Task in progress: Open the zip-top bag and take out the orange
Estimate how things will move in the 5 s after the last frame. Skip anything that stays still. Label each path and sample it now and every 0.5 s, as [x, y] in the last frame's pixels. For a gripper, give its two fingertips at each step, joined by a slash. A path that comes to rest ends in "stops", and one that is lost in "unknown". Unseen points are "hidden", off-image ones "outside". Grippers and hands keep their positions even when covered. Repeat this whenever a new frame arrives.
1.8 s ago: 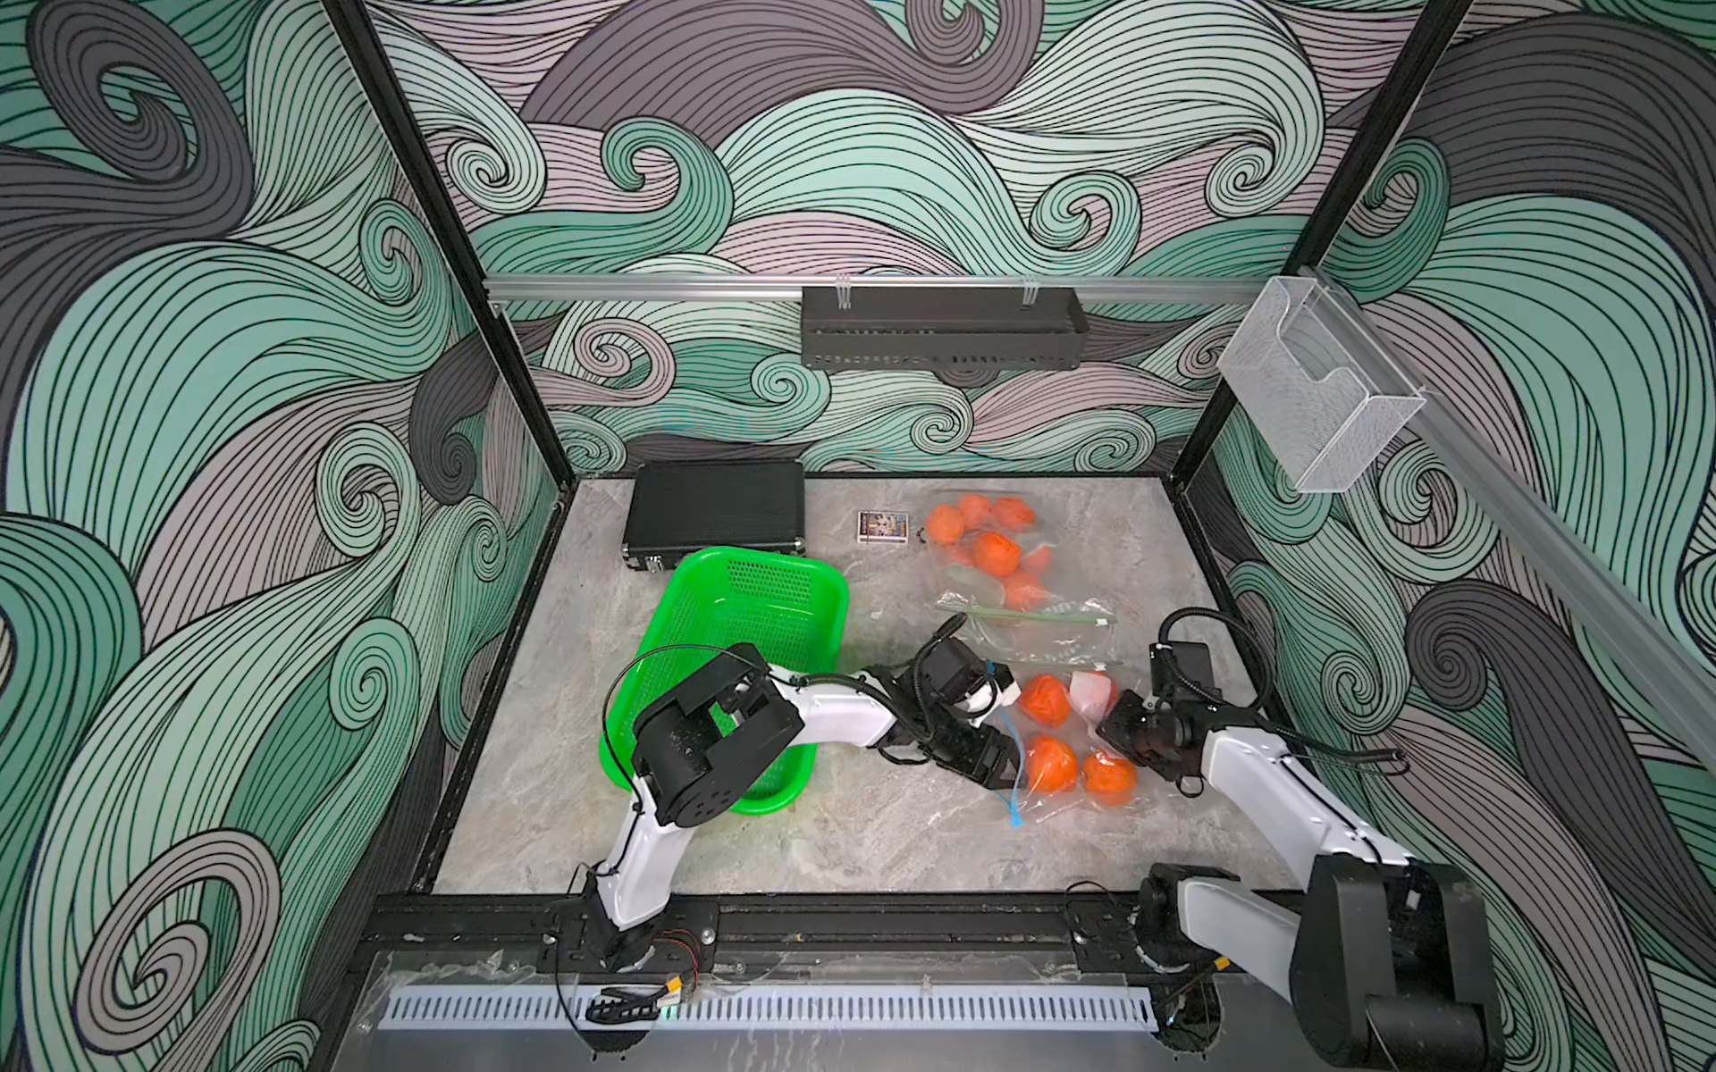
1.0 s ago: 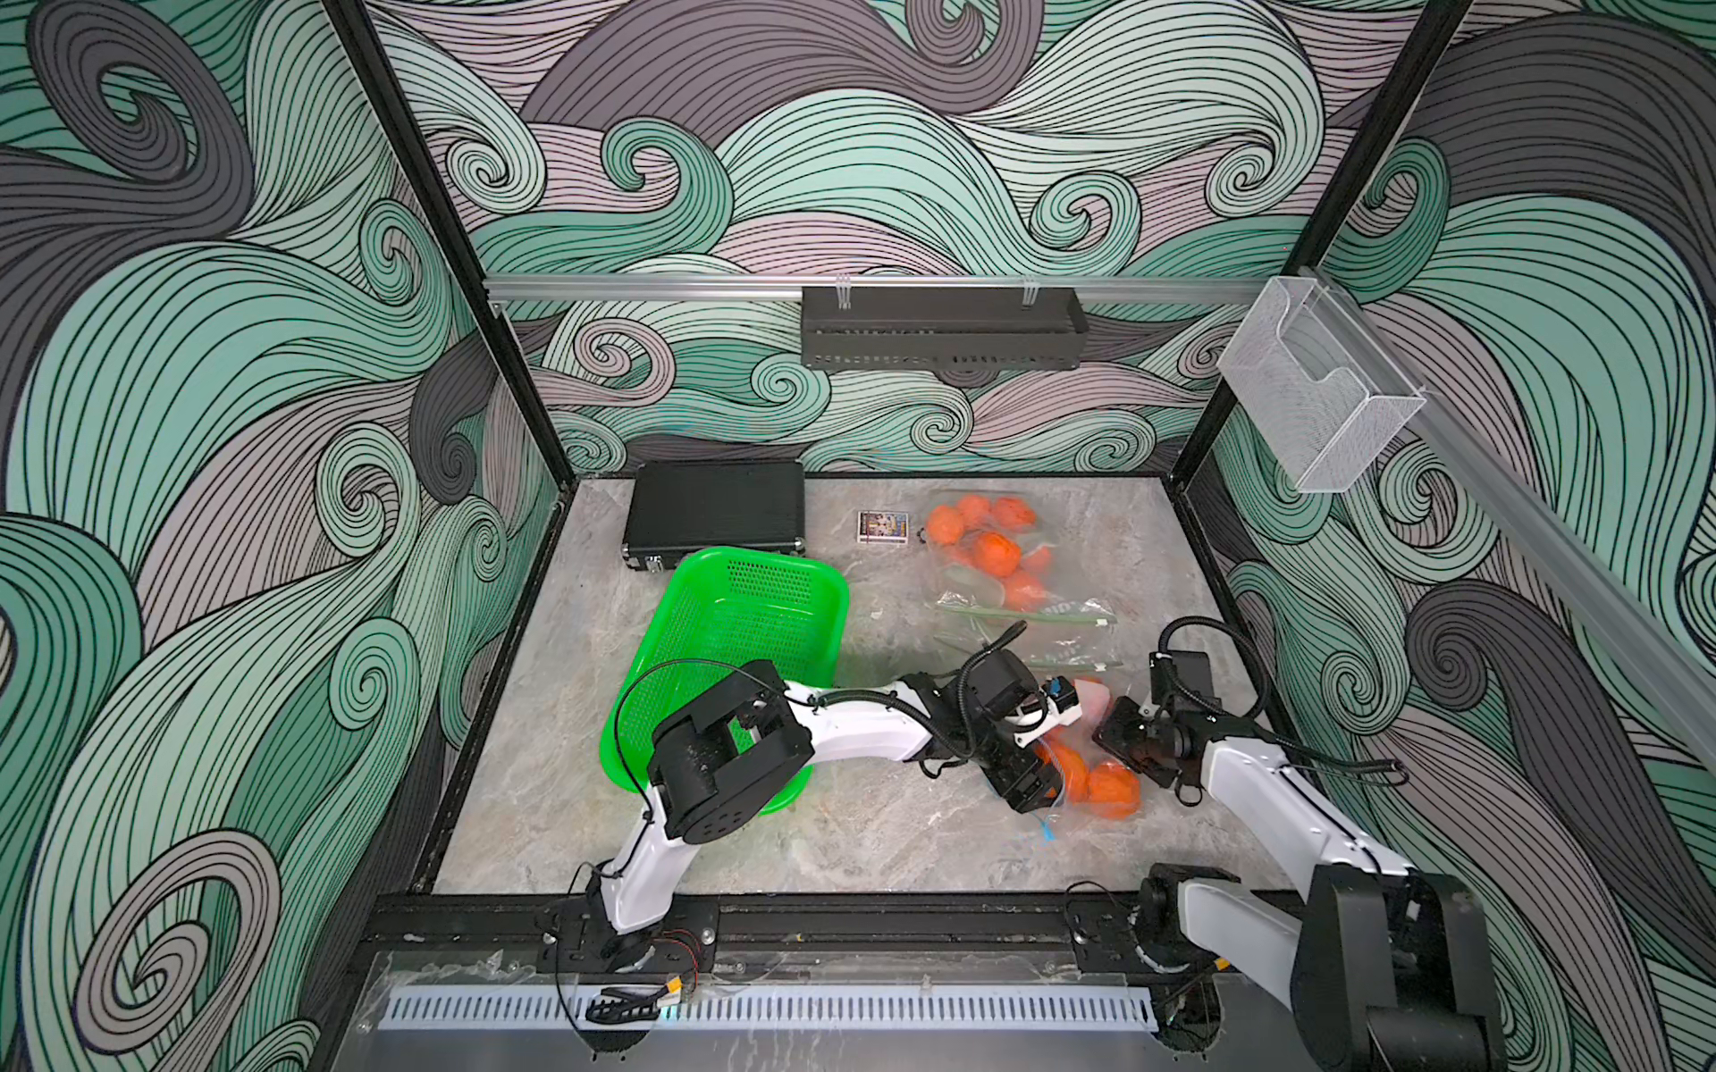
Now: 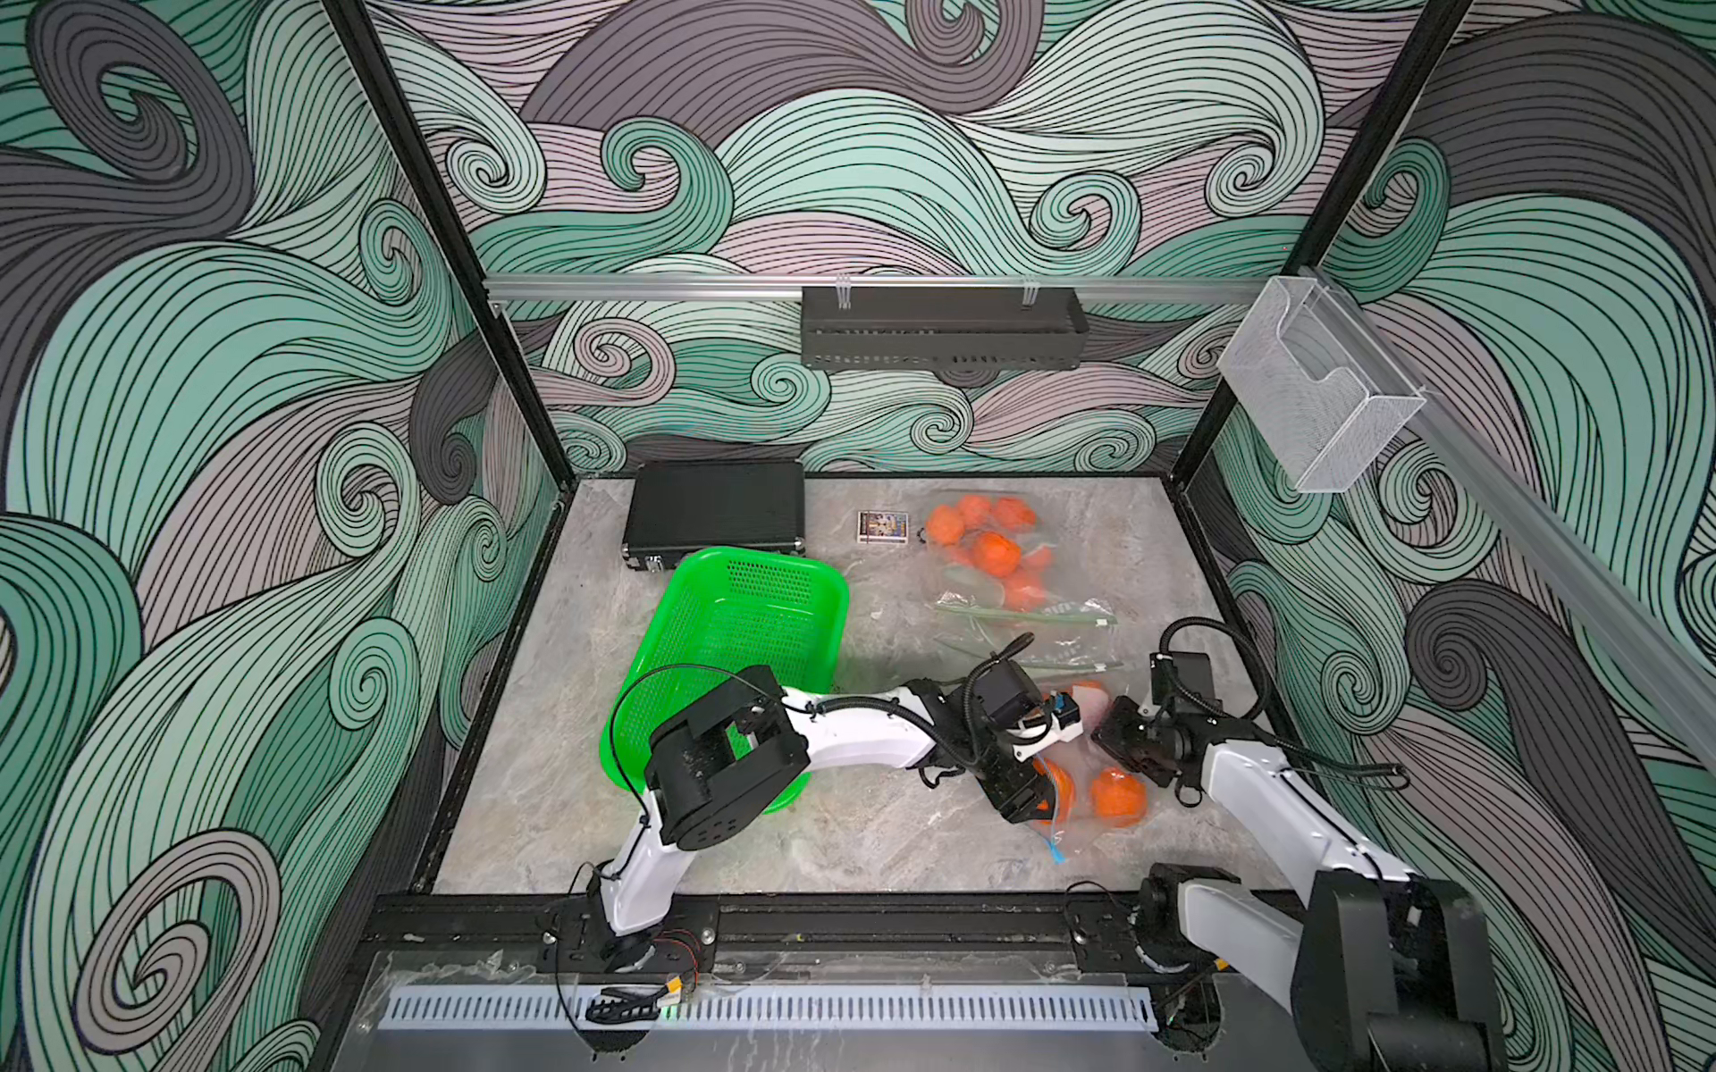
orange: [1048, 788] [1005, 785] [992, 756] hidden [713, 627] [704, 618] [697, 611] hidden hidden hidden [710, 587]
robot's left gripper: [1025, 775]/[1052, 814] [981, 769]/[1010, 805] [965, 744]/[998, 777] [829, 621]/[874, 633] [707, 637]/[749, 629] [680, 625]/[719, 610] [679, 623]/[725, 603] [697, 599]/[726, 585] [708, 646]/[711, 644] [700, 626]/[704, 625] [725, 621]/[743, 614]

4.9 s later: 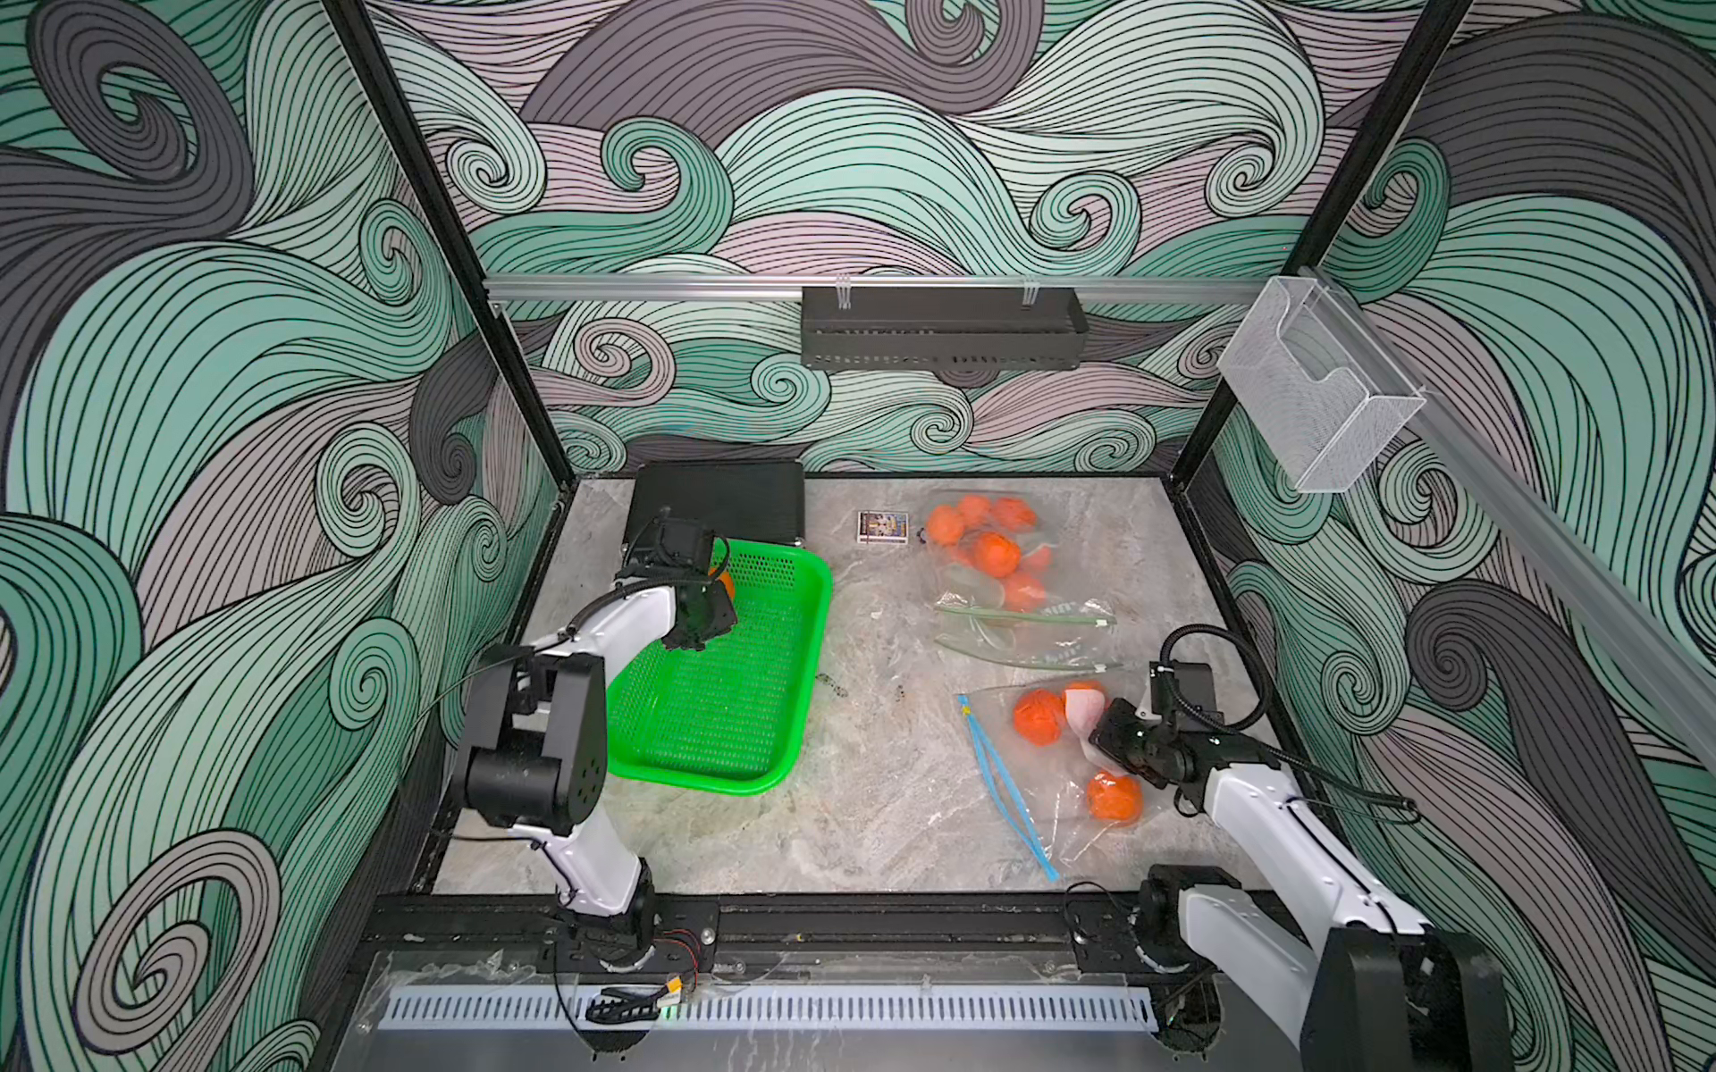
clear bag with blue zipper: [1056, 766] [1056, 766] [1058, 766] [1060, 766] [1061, 765] [1057, 758] [1047, 750] [1027, 733] [1024, 718] stops
orange: [1038, 716] [1038, 716] [1038, 716] [1039, 716] [1038, 716] [1027, 716] [1012, 712] [991, 693] [998, 674] [996, 676] [993, 689]
orange: [1083, 705] [1083, 705] [1083, 705] [1084, 705] [1083, 703] [1067, 697] [1046, 691] [1024, 689] stops
orange: [1113, 796] [1113, 796] [1113, 796] [1113, 797] [1112, 796] [1109, 786] [1098, 776] [1068, 768] [1054, 756] stops
robot's left gripper: [703, 630]/[722, 622] [917, 705]/[919, 706] [980, 792]/[982, 793] [1005, 773]/[1010, 775] [999, 770]/[1015, 777] [999, 761]/[1029, 776] [986, 746]/[1026, 769] [959, 714]/[1008, 744] [967, 686]/[1018, 718] [971, 701]/[1001, 720] [955, 714]/[989, 738]
robot's right gripper: [1099, 732]/[1103, 735] [1099, 732]/[1103, 735] [1099, 730]/[1103, 733] [1099, 730]/[1104, 734] [1131, 703]/[1137, 708] [1128, 690]/[1133, 694] [1070, 691]/[1074, 693] [1046, 700]/[1051, 702] stops

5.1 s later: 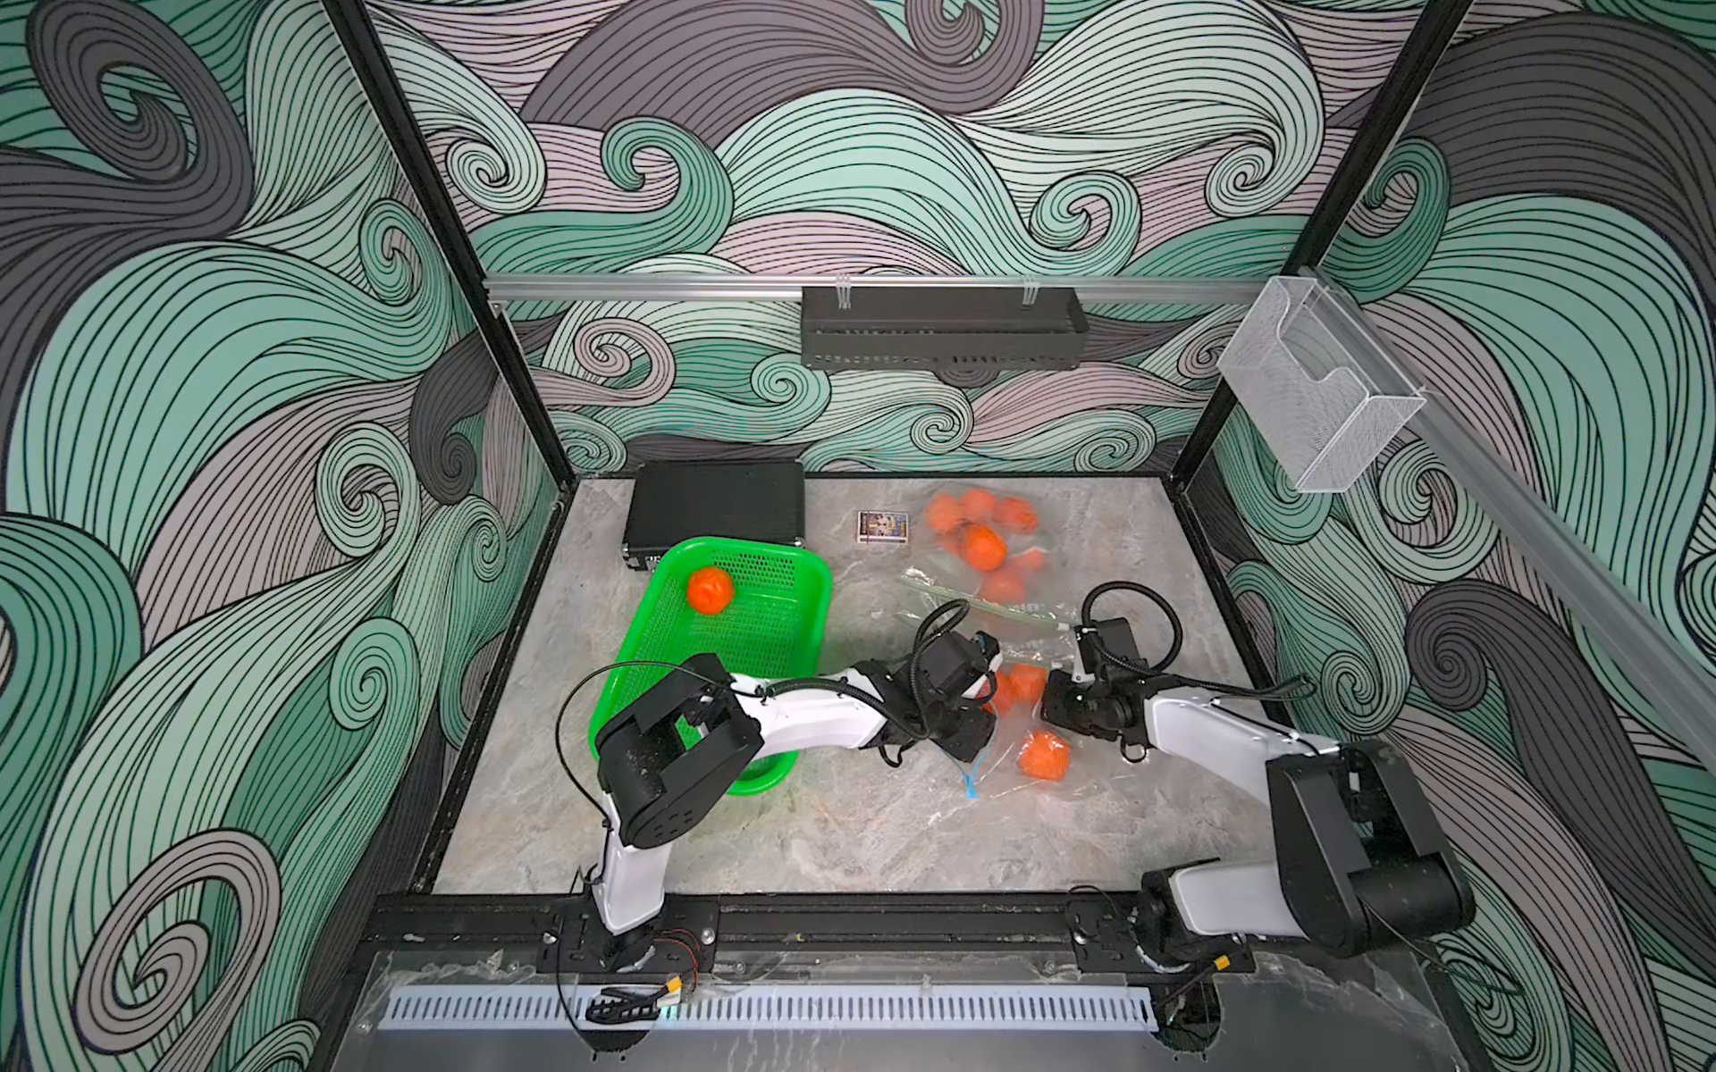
clear bag with blue zipper: [1013, 726] [1015, 729] [1015, 736] [1008, 756] [1006, 761] [1003, 769] stops
orange: [992, 691] [988, 699] [979, 714] [957, 758] [957, 766] [947, 772] hidden hidden hidden hidden [753, 598]
orange: [1024, 683] [1020, 686] [1015, 695] [1008, 726] stops
orange: [1043, 756] [1046, 759] [1047, 763] [1043, 775] [1046, 785] stops
robot's left gripper: [960, 715]/[992, 737] [970, 737]/[986, 747] [951, 726]/[994, 753] [956, 725]/[994, 748] [947, 734]/[984, 757] [940, 746]/[981, 774] [934, 765]/[966, 788] [934, 756]/[966, 782] [871, 683]/[908, 704] [754, 592]/[793, 594] [737, 583]/[772, 584]
robot's right gripper: [1047, 704]/[1055, 707] [1071, 664]/[1081, 668] [1027, 661]/[1033, 664] [992, 687]/[997, 688] [1005, 678]/[1025, 683] [1043, 724]/[1061, 730] stops

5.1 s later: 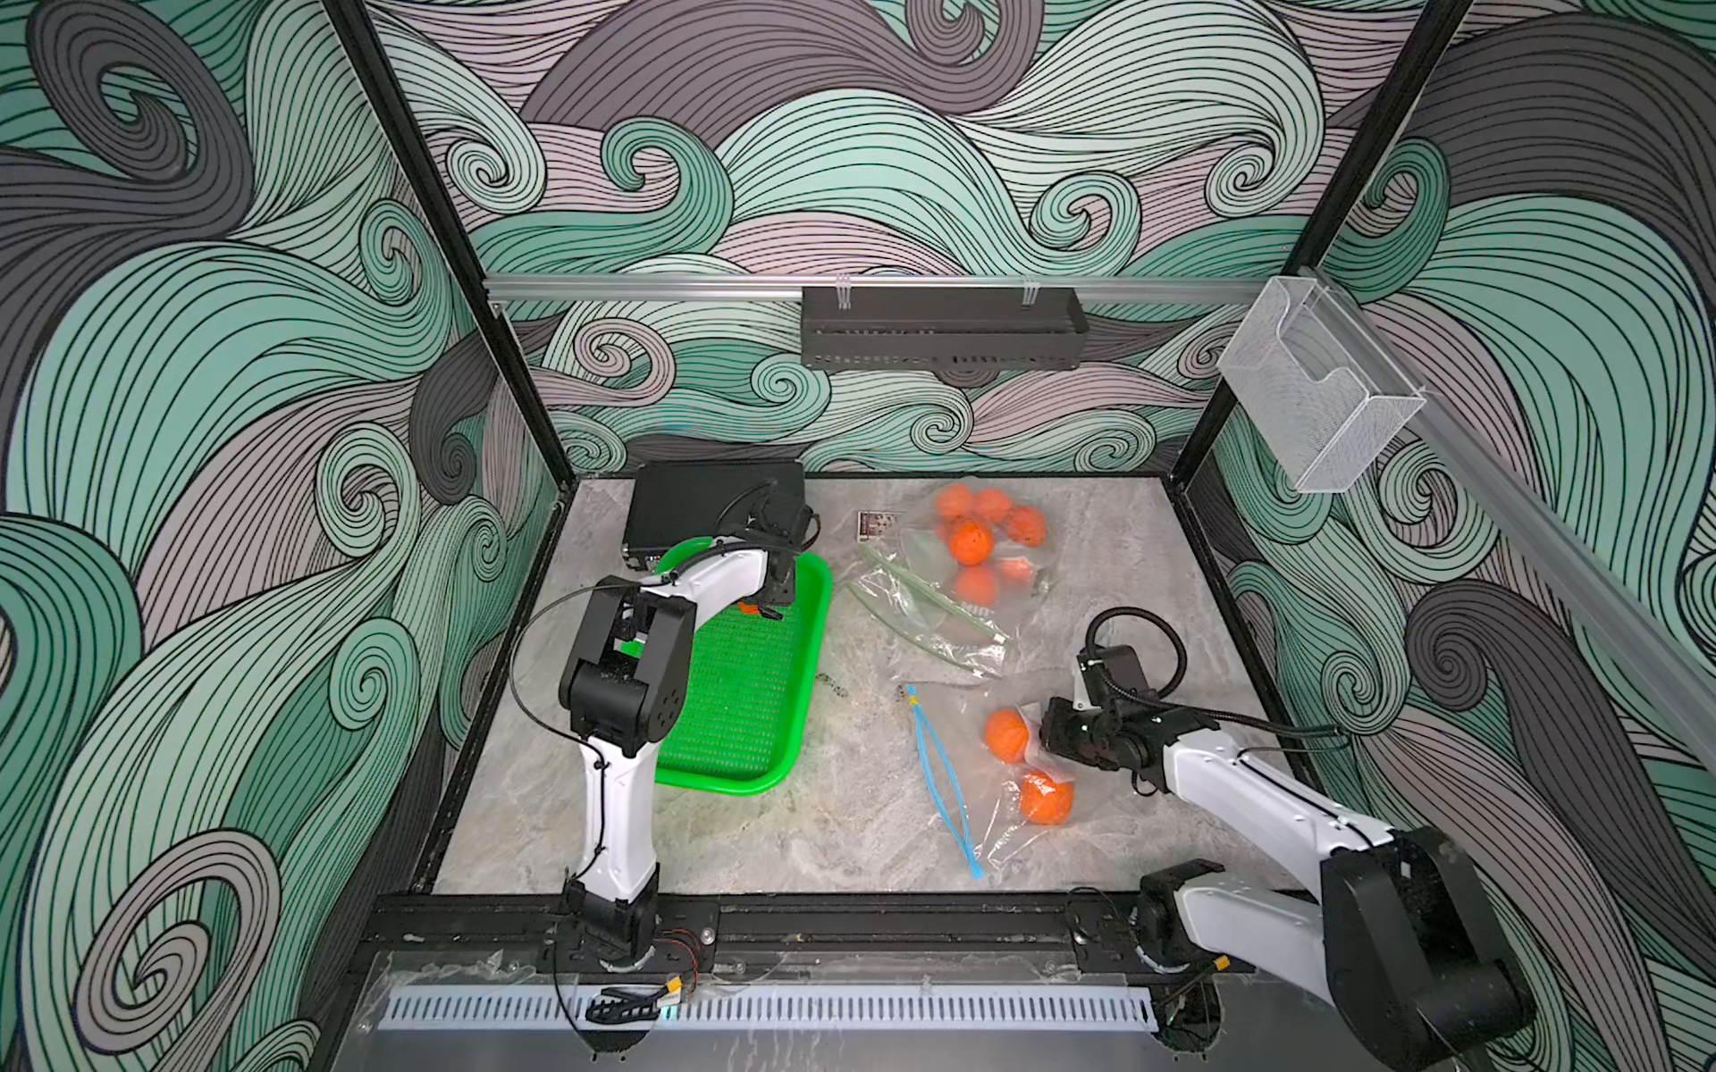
orange: [1005, 732] [1005, 732] [1005, 732] [1005, 732] [1005, 732] [1005, 732] [1005, 732] [1017, 725] [1007, 737] [987, 755] [973, 761]
orange: [1046, 796] [1046, 796] [1046, 796] [1046, 796] [1046, 796] [1046, 796] [1046, 796] [1053, 770] [1052, 765] [1031, 775] [1016, 773]
robot's left gripper: [734, 588]/[769, 589] [725, 582]/[773, 584] [738, 559]/[784, 558] [868, 688]/[893, 694] [890, 754]/[904, 758] [926, 787]/[933, 789] [948, 777]/[980, 789] [975, 740]/[1015, 763] [984, 734]/[1025, 757] [976, 752]/[1002, 767] [955, 749]/[989, 771]
robot's right gripper: [1038, 728]/[1053, 734] [1038, 727]/[1053, 733] [1037, 725]/[1053, 730] [1037, 720]/[1053, 725] [1037, 719]/[1053, 725] [1037, 719]/[1053, 725] [1036, 722]/[1051, 728] [1046, 695]/[1060, 700] [1005, 707]/[1010, 709] stops

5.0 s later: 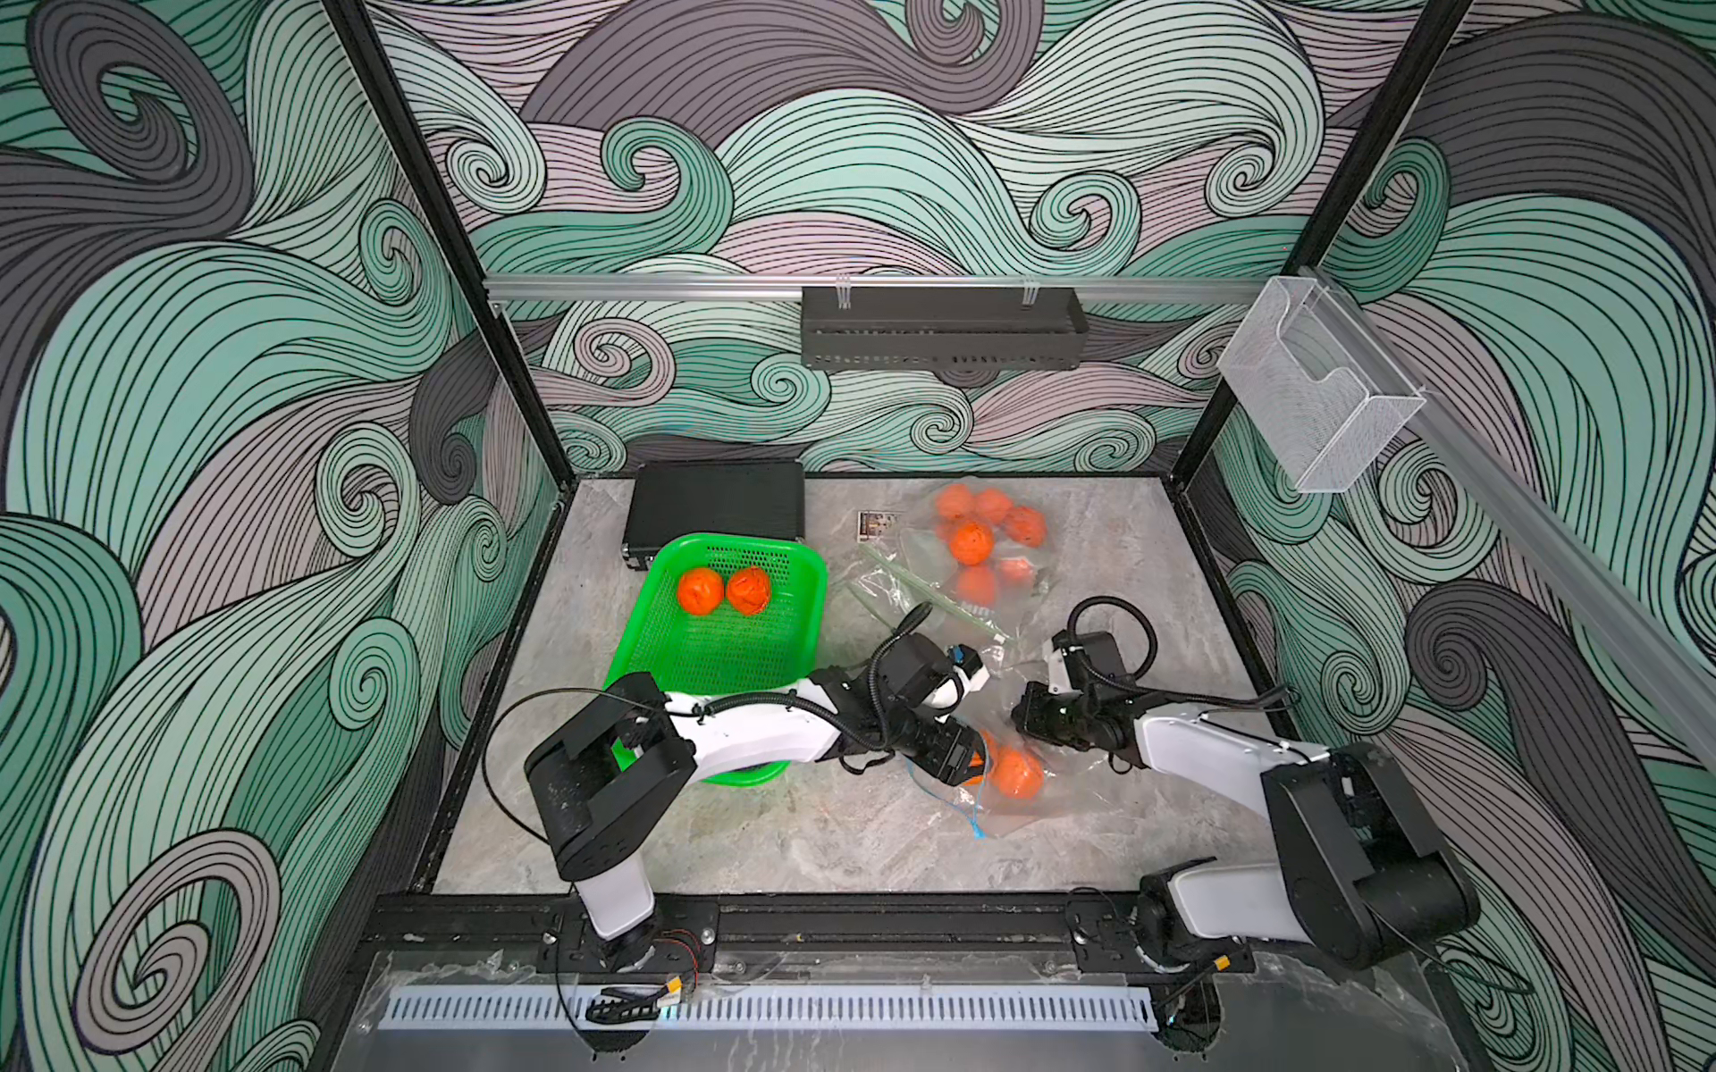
clear bag with blue zipper: [989, 756] [987, 766] [998, 780] [1003, 789] [997, 790] [975, 758] [930, 737] stops
orange: [973, 758] [963, 791] [979, 788] [992, 794] [965, 783] [901, 708] [825, 622] [810, 623] [795, 624] [783, 624] hidden
orange: [1016, 772] [1013, 783] [1027, 783] [1035, 786] [1029, 785] [991, 762] [944, 721] stops
robot's left gripper: [956, 747]/[989, 768] [939, 763]/[980, 791] [950, 762]/[997, 809] [972, 785]/[1009, 830] [936, 781]/[967, 821] [866, 689]/[904, 711] [796, 634]/[835, 638] [750, 607]/[786, 600] [760, 624]/[807, 612] [761, 595]/[804, 584] [830, 711]/[845, 712]

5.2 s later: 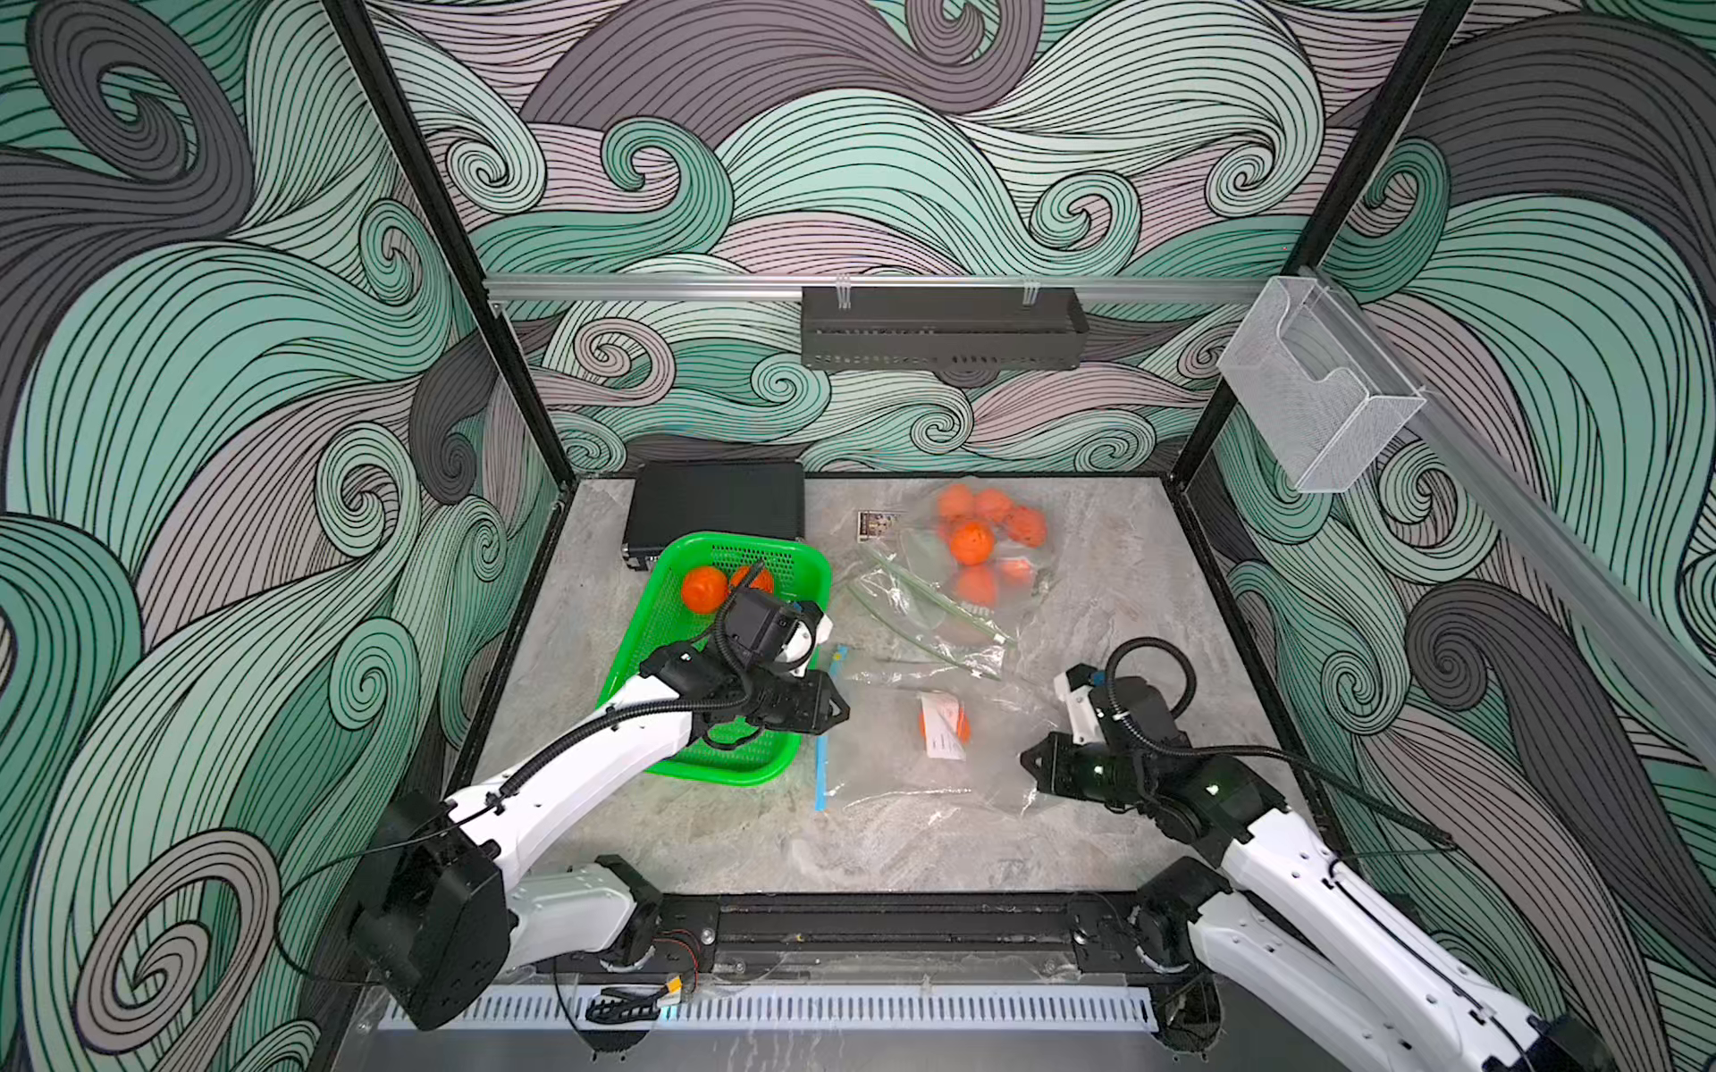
clear bag with blue zipper: [928, 740] [941, 758] [962, 774] [977, 780] [974, 775] [966, 763] [962, 755] [957, 764] stops
orange: [944, 724] [955, 724] [966, 726] [971, 730] [972, 729] [971, 737] [966, 760] [952, 783] hidden hidden hidden
robot's left gripper: [833, 714]/[848, 715] [838, 725]/[855, 727] [852, 746]/[863, 748] [903, 844]/[905, 845] [905, 835]/[912, 840] [920, 765]/[954, 784] [939, 750]/[987, 780] [938, 763]/[970, 786] [872, 717]/[909, 740] [687, 644]/[727, 633] [665, 627]/[701, 613]
robot's right gripper: [1021, 760]/[1025, 761] [1018, 770]/[1023, 771] [1044, 705]/[1050, 707] [1006, 692]/[1010, 693] [989, 689]/[993, 690] [981, 705]/[984, 706] [959, 733]/[962, 734] [965, 734]/[968, 735] [976, 715]/[979, 716] stops

